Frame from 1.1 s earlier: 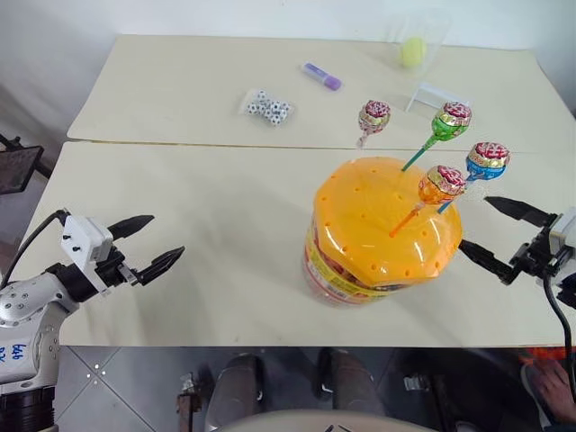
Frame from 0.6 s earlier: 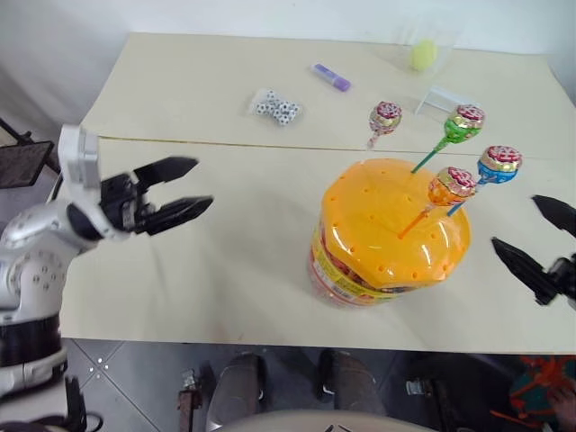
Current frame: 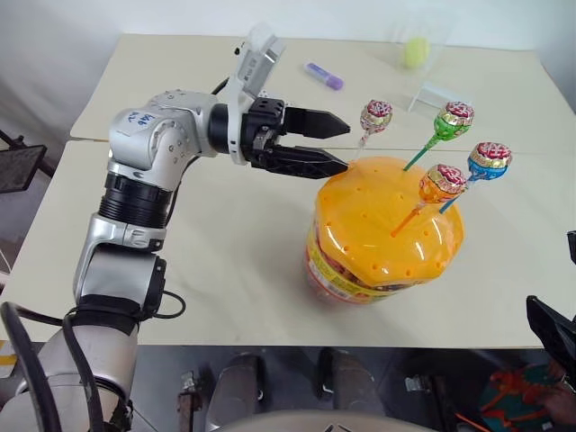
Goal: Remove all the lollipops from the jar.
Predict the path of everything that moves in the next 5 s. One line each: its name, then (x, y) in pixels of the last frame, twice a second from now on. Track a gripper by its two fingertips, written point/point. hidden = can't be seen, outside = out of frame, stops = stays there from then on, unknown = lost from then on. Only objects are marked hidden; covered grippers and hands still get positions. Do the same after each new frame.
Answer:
pink lollipop: (373, 124) (378, 124) (220, 25) (150, 249) (186, 274) (183, 301) (191, 303) (202, 294) (204, 289) stops
orange lollipop: (435, 193) (440, 193) (423, 196) (438, 195) (433, 195) (422, 193) (431, 193) (433, 169) (371, 77) (204, 179) (170, 238)
blue lollipop: (482, 169) (488, 171) (477, 170) (485, 173) (481, 172) (470, 167) (478, 169) (482, 170) stops
green lollipop: (445, 129) (452, 130) (435, 128) (445, 134) (444, 133) (432, 131) (440, 131) stops
left gripper: (350, 130)/(348, 167) (387, 142)/(386, 157) (252, 49)/(248, 56) (162, 256)/(164, 258) (143, 185)/(151, 208) (352, 138)/(345, 176) (412, 188)/(401, 225) (429, 192)/(422, 215) (380, 100)/(379, 107) (211, 190)/(212, 195) (167, 216)/(172, 232)
right gripper: (567, 233)/(527, 297) (562, 238)/(524, 301) (529, 229)/(503, 313) (478, 274)/(480, 362) (512, 254)/(502, 329) (550, 250)/(525, 328) (549, 247)/(520, 325) (532, 241)/(505, 320) (494, 240)/(484, 333) (467, 246)/(467, 333) (467, 214)/(461, 282)

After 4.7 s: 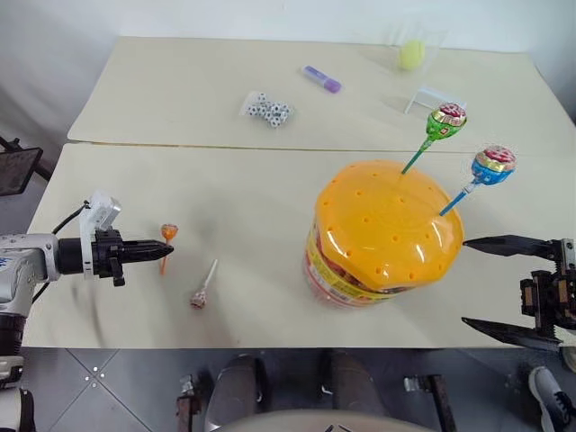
blue lollipop: (484, 174) (481, 172) (512, 155) (542, 138) (542, 169) (499, 233) (477, 241) (478, 244) (479, 247) (466, 240) (470, 241)
green lollipop: (440, 131) (439, 133) (439, 133) (439, 133) (438, 132) (438, 131) (438, 125) (445, 113) (481, 96) (542, 198) (507, 225)
left gripper: (172, 246)/(174, 249) (164, 196)/(171, 220) (196, 180)/(198, 218) (227, 164)/(226, 215) (247, 157)/(244, 216) (245, 156)/(246, 216) (235, 150)/(239, 205) (234, 144)/(239, 198) (241, 144)/(244, 200) (255, 179)/(252, 242) (233, 174)/(246, 228)
right gripper: (463, 243)/(462, 319) (471, 194)/(460, 258) (501, 160)/(494, 208) (532, 127)/(528, 157) (531, 161)/(530, 174) (512, 219)/(499, 228) (509, 163)/(492, 178) (452, 146)/(443, 157) (439, 124)/(437, 131) (527, 213)/(524, 217) (510, 229)/(490, 239)

